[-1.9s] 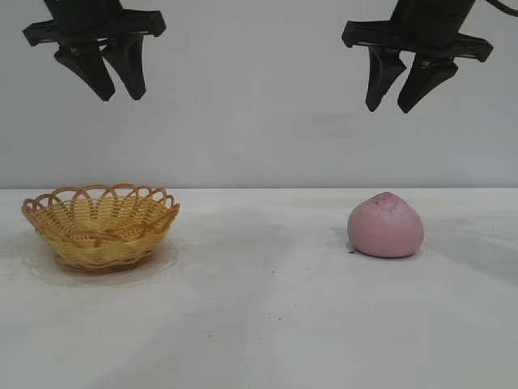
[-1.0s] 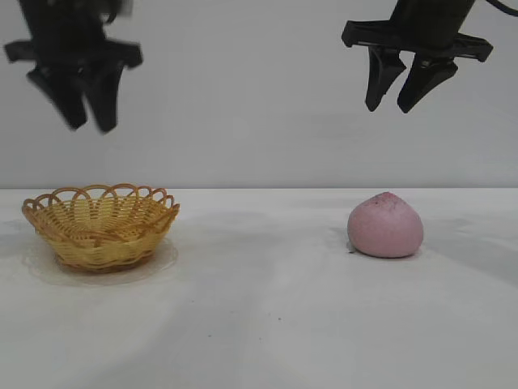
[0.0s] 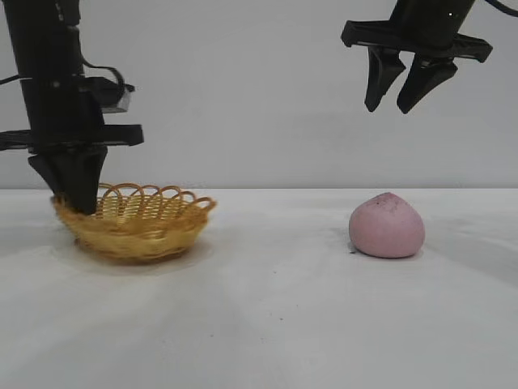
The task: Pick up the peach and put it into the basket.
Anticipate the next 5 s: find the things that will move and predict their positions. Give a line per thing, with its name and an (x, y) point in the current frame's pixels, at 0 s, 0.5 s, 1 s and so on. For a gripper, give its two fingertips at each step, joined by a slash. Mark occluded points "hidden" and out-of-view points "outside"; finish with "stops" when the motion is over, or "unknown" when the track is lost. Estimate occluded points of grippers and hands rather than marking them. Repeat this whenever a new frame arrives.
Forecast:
yellow wicker basket: (134, 223) (195, 206) (202, 201) (199, 223) stops
left gripper: (75, 211)/(88, 214) (112, 205)/(120, 182) (120, 209)/(126, 184) (113, 235)/(121, 210) (91, 240)/(143, 214) outside outside outside outside outside outside

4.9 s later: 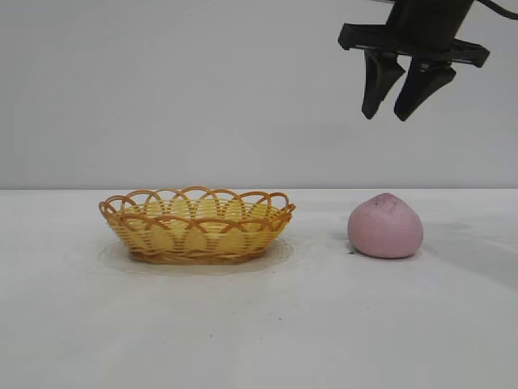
pink peach: (385, 226) (385, 226) (385, 231) (324, 135) (261, 161) (210, 207) (210, 210) stops
right gripper: (368, 118)/(401, 121) (379, 136)/(415, 139) (374, 218)/(407, 222) (325, 123)/(346, 117) (260, 149)/(280, 143) (228, 187)/(251, 183) (341, 150)/(374, 148) (454, 113)/(498, 113) outside outside outside

